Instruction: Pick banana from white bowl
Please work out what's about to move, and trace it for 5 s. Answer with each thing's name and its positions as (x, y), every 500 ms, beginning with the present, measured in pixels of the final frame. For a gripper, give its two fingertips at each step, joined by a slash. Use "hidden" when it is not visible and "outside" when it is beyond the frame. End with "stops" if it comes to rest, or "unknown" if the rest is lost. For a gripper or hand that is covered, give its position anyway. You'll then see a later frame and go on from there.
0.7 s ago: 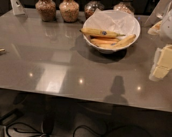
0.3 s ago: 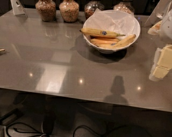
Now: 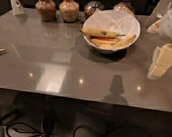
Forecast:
robot gripper with cream fingers: (151, 77)/(148, 31) (135, 67)/(138, 23) (119, 55)/(125, 15) (109, 47)/(115, 9) (108, 46)/(114, 9) (103, 38)/(107, 14) (102, 33)/(103, 23) (102, 35)/(104, 22) (102, 38)/(104, 21) (102, 37)/(103, 22) (101, 37)/(102, 25)

